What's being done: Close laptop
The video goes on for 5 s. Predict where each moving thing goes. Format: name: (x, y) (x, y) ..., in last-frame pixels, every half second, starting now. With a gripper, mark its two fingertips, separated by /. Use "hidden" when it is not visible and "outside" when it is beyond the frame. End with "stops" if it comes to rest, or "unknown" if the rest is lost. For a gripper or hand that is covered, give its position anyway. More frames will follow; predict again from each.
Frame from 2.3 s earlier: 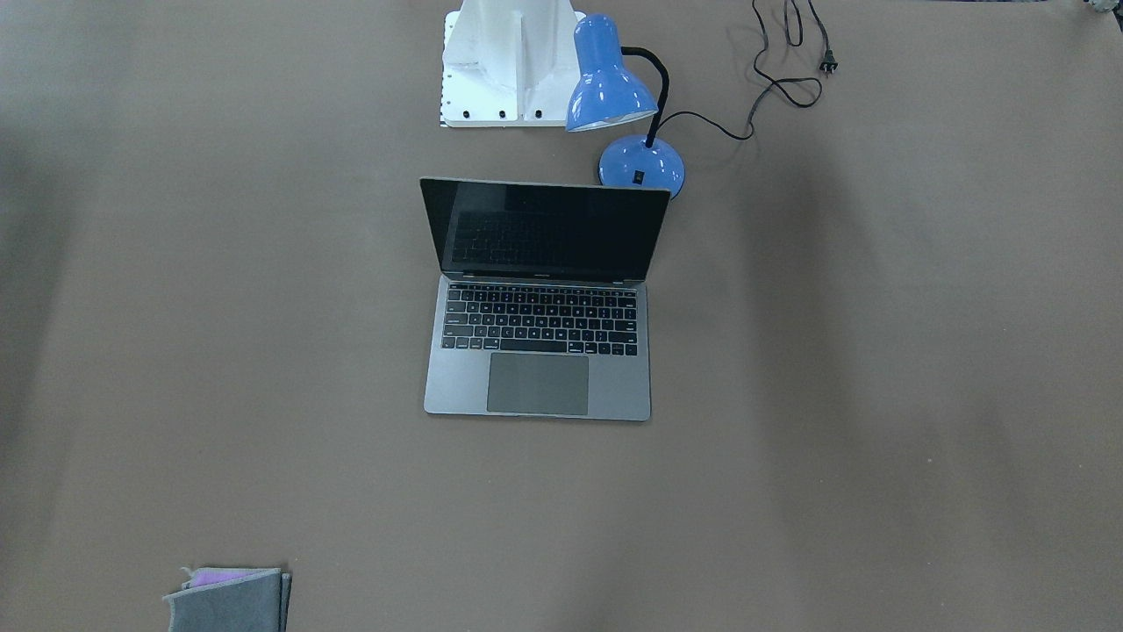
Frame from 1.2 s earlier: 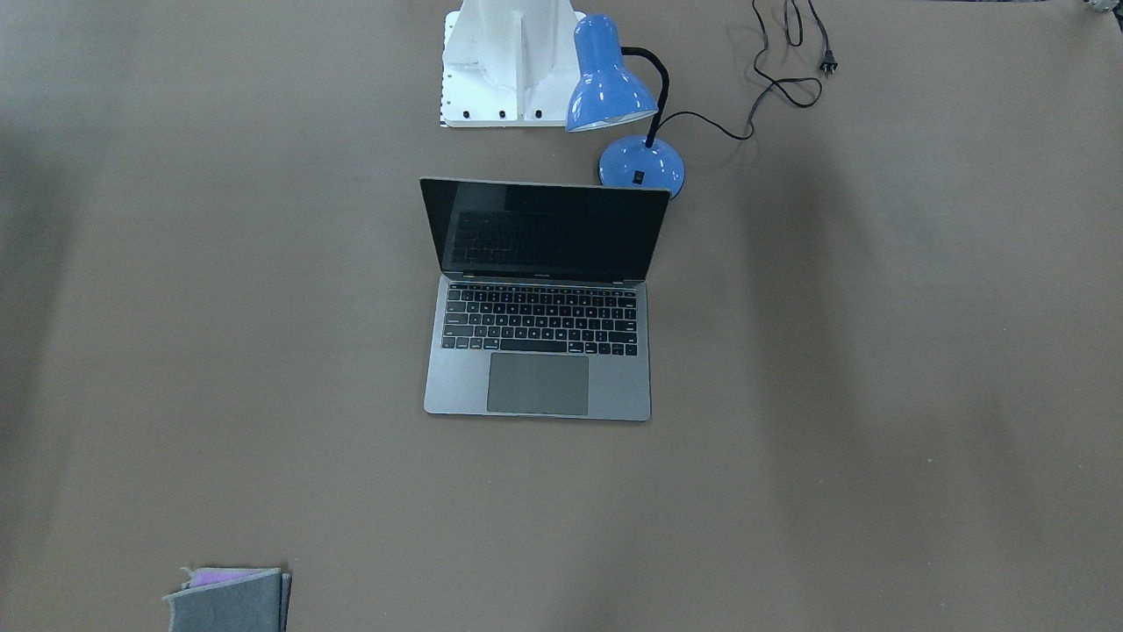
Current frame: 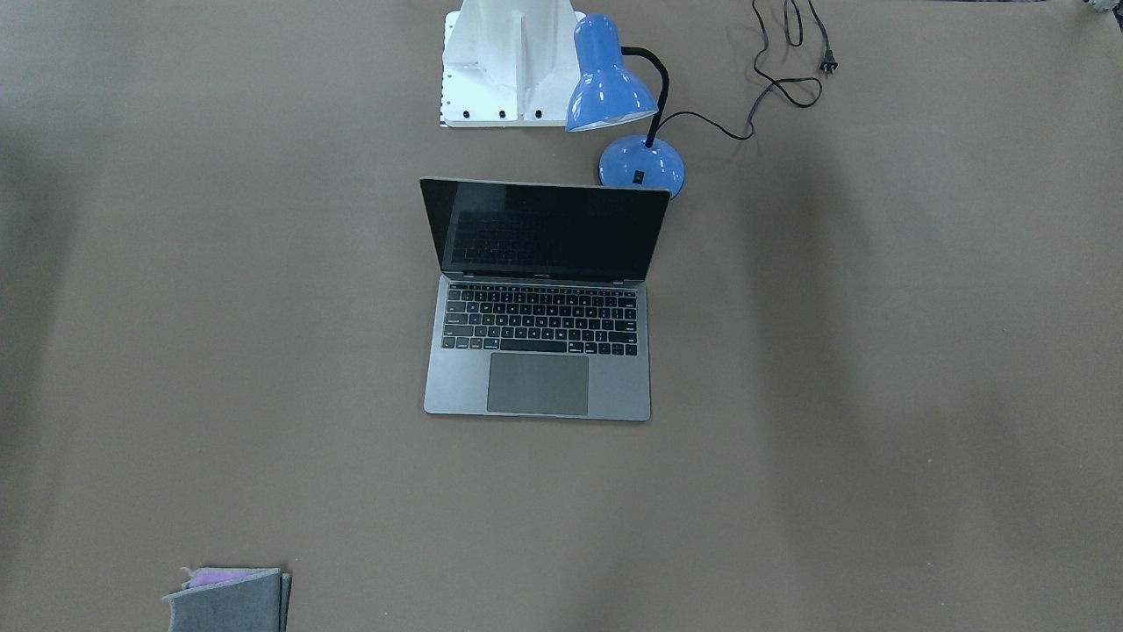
robot's left gripper: outside outside outside outside outside outside (1044, 325)/(993, 318) (888, 289)/(887, 288) (770, 215)/(770, 215) (730, 195)/(730, 195) (709, 186)/(709, 186)
robot's right gripper: outside outside outside outside outside outside (65, 286)/(12, 293) (190, 222)/(187, 223) (292, 159)/(292, 159) (371, 131)/(371, 131) (417, 123)/(417, 123)

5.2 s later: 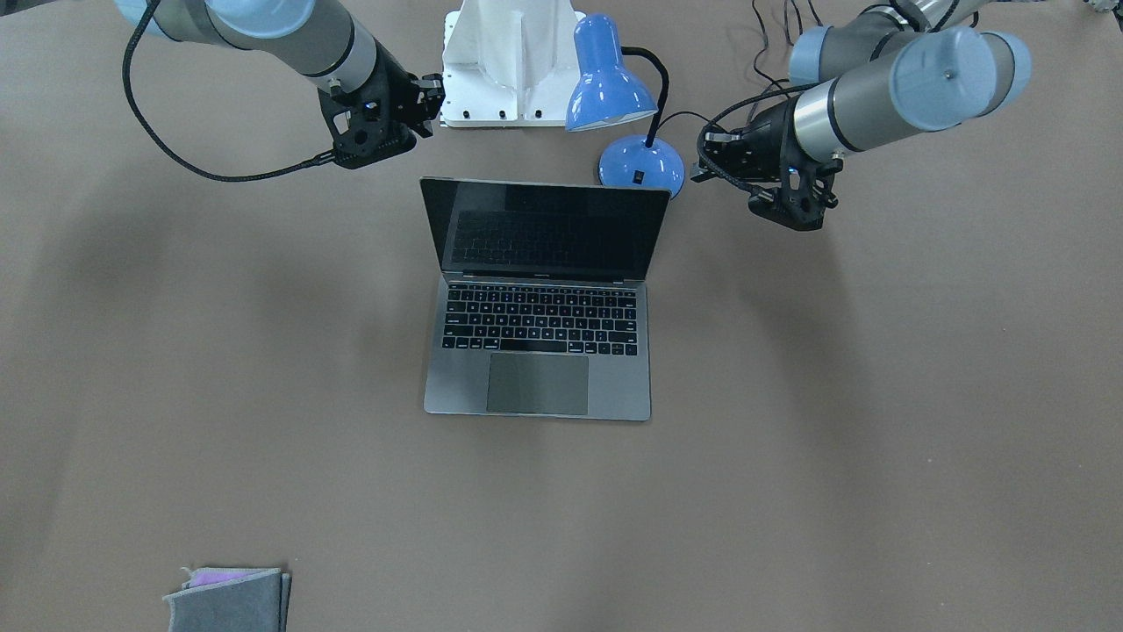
silver laptop: (542, 298) (542, 298) (542, 300) (542, 305) (542, 310) (540, 333) (539, 346) stops
robot's left gripper: (689, 177)/(689, 177) (666, 170)/(666, 170) (650, 171)/(650, 171) (632, 178)/(632, 178) (624, 208)/(624, 208) (632, 261)/(632, 261) (633, 316)/(633, 316) (611, 340)/(611, 340) (601, 368)/(601, 368) (597, 372)/(597, 372) (656, 382)/(625, 375)
robot's right gripper: (430, 129)/(430, 129) (446, 154)/(446, 154) (461, 177)/(461, 177) (460, 183)/(460, 183) (461, 199)/(461, 199) (461, 243)/(461, 243) (467, 305)/(467, 305) (467, 344)/(467, 344) (476, 377)/(476, 377) (481, 384)/(481, 384) (448, 392)/(446, 393)

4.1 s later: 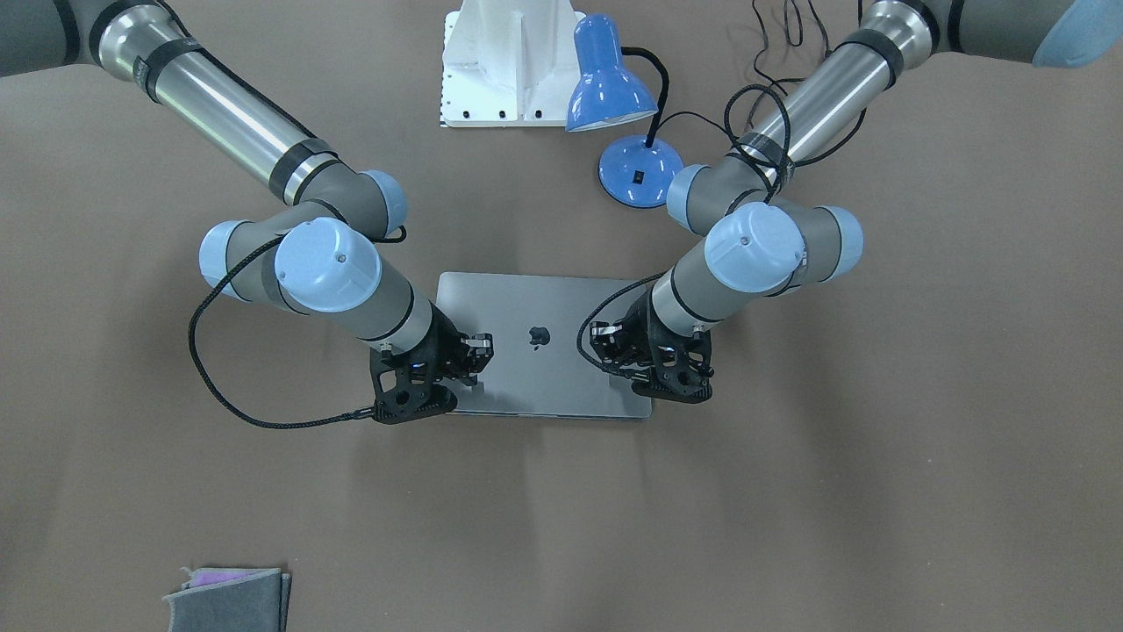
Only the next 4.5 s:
robot's left gripper: (600, 369)/(600, 369) (598, 373)/(598, 373) (681, 386)/(640, 377) (851, 378)/(790, 375) (1004, 322)/(945, 322) outside/(1086, 256) outside/(1117, 220) outside stops
robot's right gripper: (476, 378)/(476, 378) (480, 385)/(480, 385) (437, 394)/(433, 395) (270, 430)/(215, 435) (36, 424)/outside outside outside outside stops

